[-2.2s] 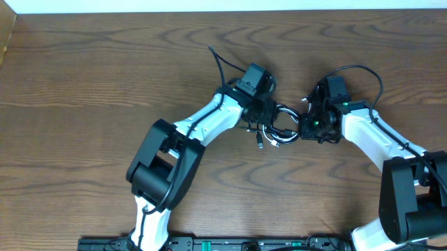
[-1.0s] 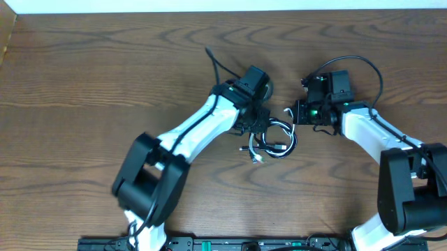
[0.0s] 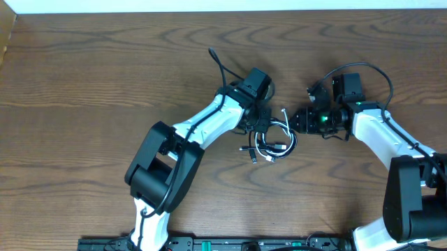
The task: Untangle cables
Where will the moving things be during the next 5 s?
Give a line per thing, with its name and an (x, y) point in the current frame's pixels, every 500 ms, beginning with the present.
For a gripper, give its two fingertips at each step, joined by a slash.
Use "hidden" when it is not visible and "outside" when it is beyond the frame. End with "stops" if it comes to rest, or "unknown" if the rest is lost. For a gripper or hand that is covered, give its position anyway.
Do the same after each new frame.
black cable: (272, 140) (260, 137) (257, 136) (257, 136) (256, 134) (256, 132) (257, 130) (256, 129) (250, 124) (245, 119) (244, 119)
white cable: (274, 137) (263, 133) (261, 132) (261, 132) (260, 130) (259, 129) (260, 127) (258, 125) (252, 122) (247, 118) (246, 117)
robot's left gripper: (254, 124)/(265, 126) (227, 124)/(237, 123) (208, 129)/(218, 127) (203, 128)/(214, 126) (203, 128)/(214, 126) (203, 128)/(213, 126) (209, 127)/(219, 126) (209, 127)/(220, 126) (232, 120)/(239, 119) (242, 114)/(247, 113) (242, 124)/(250, 124)
robot's right gripper: (288, 123)/(299, 124) (276, 95)/(284, 95) (256, 120)/(258, 120) (249, 118)/(251, 118) (245, 122)/(249, 122) (247, 121)/(247, 121) (245, 119)/(250, 119) (245, 120)/(245, 120) (252, 111)/(252, 111) (249, 113)/(249, 113) (273, 106)/(276, 108)

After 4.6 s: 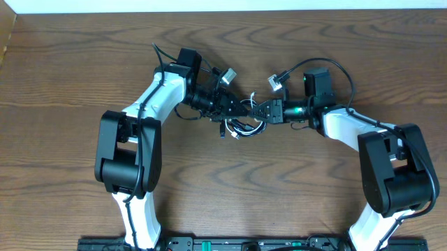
robot's left gripper: (240, 115)/(246, 113) (243, 125)/(252, 126) (249, 125)/(252, 125) (240, 118)/(243, 119) (234, 101)/(244, 102) (235, 103)/(242, 105) (236, 106)/(241, 107) (239, 110)/(240, 110) (239, 114)/(241, 114) (248, 120)/(249, 121) (248, 127)/(250, 128)
robot's right gripper: (250, 113)/(251, 113) (280, 108)/(282, 111) (289, 112)/(291, 113) stops

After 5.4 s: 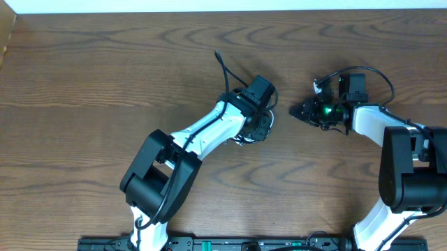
black cable: (249, 125) (249, 125) (249, 125) (249, 125) (245, 122) (247, 119) (250, 116) (249, 113) (246, 117) (246, 119) (244, 125)
white cable: (253, 123) (253, 123) (253, 123) (253, 123) (251, 120) (253, 118) (258, 115) (260, 113) (258, 116) (260, 121) (259, 121)
robot's left gripper: (254, 130)/(259, 132) (252, 123)/(267, 129) (262, 122)/(273, 126) (263, 127)/(274, 130) (267, 128)/(269, 128) (269, 110)/(271, 110) (273, 116)/(274, 116) (272, 117)/(273, 117) (262, 127)/(263, 127) (258, 128)/(259, 128) (242, 135)/(256, 143)
robot's right gripper: (291, 112)/(293, 113) (291, 112)/(293, 113) (291, 112)/(293, 113) (291, 112)/(293, 113) (288, 110)/(293, 113) (280, 110)/(284, 112) (273, 110)/(281, 112) (276, 114)/(276, 114) (277, 114)/(277, 114) (277, 123)/(277, 123) (278, 119)/(278, 119)

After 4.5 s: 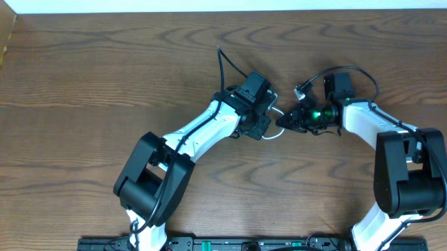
black cable: (246, 119) (244, 125) (243, 126) (243, 125) (249, 128) (258, 133) (261, 133) stops
white cable: (260, 121) (259, 121) (257, 119) (254, 116) (259, 116) (268, 129) (273, 137) stops
robot's left gripper: (258, 128)/(259, 128) (242, 135)/(256, 143) (224, 113)/(241, 115) (219, 134)/(233, 134) (237, 135)/(244, 136) (242, 138)/(248, 141) (247, 134)/(252, 139) (246, 133)/(254, 138) (229, 139)/(241, 139) (239, 142)/(251, 141) (240, 141)/(248, 140)
robot's right gripper: (277, 123)/(277, 123) (278, 119)/(278, 119) (278, 112)/(278, 112) (270, 103)/(270, 103) (278, 92)/(278, 92) (282, 102)/(296, 100) (275, 117)/(280, 115) (273, 122)/(279, 119) (274, 124)/(279, 122) (274, 127)/(279, 125) (275, 127)/(278, 125)

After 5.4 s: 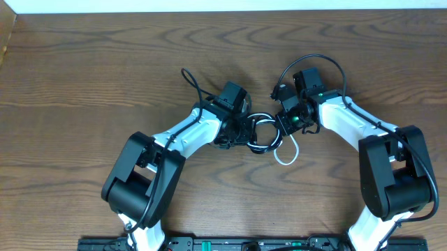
black cable: (263, 131) (266, 123) (268, 120) (265, 123) (263, 125) (263, 125) (263, 125) (264, 125) (264, 125) (263, 125) (251, 117)
white cable: (270, 137) (271, 131) (272, 130) (269, 132) (267, 134) (267, 134) (267, 134) (269, 133) (269, 132) (267, 133) (249, 128)
robot's left gripper: (245, 140)/(247, 140) (225, 132)/(226, 132) (235, 133)/(240, 132) (238, 126)/(243, 126) (228, 124)/(236, 123) (203, 124)/(212, 120) (203, 124)/(212, 120) (203, 127)/(212, 123) (204, 128)/(213, 124) (204, 128)/(213, 124) (209, 111)/(217, 108)
robot's right gripper: (277, 125)/(277, 125) (297, 118)/(297, 118) (291, 119)/(291, 119) (274, 123)/(283, 120) (254, 135)/(264, 127) (246, 132)/(253, 127) (248, 139)/(256, 133) (250, 137)/(255, 133) (252, 140)/(259, 134) (256, 139)/(256, 139) (244, 121)/(244, 121)

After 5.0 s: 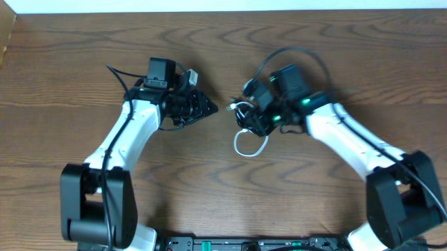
black cable: (251, 117) (263, 145) (266, 154) (265, 152) (264, 151) (263, 151) (263, 148) (265, 146) (263, 145) (260, 143) (258, 142)
white cable: (249, 128) (265, 145) (269, 156) (268, 155) (266, 154) (266, 153) (267, 151) (267, 149) (265, 147) (263, 146) (261, 144)
robot's left gripper: (209, 111)/(217, 108) (228, 103)/(233, 98) (217, 119)/(225, 114) (223, 136)/(232, 134) (240, 160)/(251, 160) (246, 162)/(257, 160) (245, 164)/(257, 160) (250, 154)/(259, 152) (253, 125)/(264, 128) (250, 116)/(261, 121) (250, 128)/(261, 133)
robot's right gripper: (244, 121)/(244, 121) (259, 104)/(259, 104) (267, 123)/(271, 122) (271, 148)/(283, 144) (279, 143)/(280, 142) (275, 143)/(284, 140) (275, 143)/(284, 140) (275, 147)/(284, 145) (280, 150)/(286, 152) (282, 153)/(282, 153) (275, 138)/(279, 138)

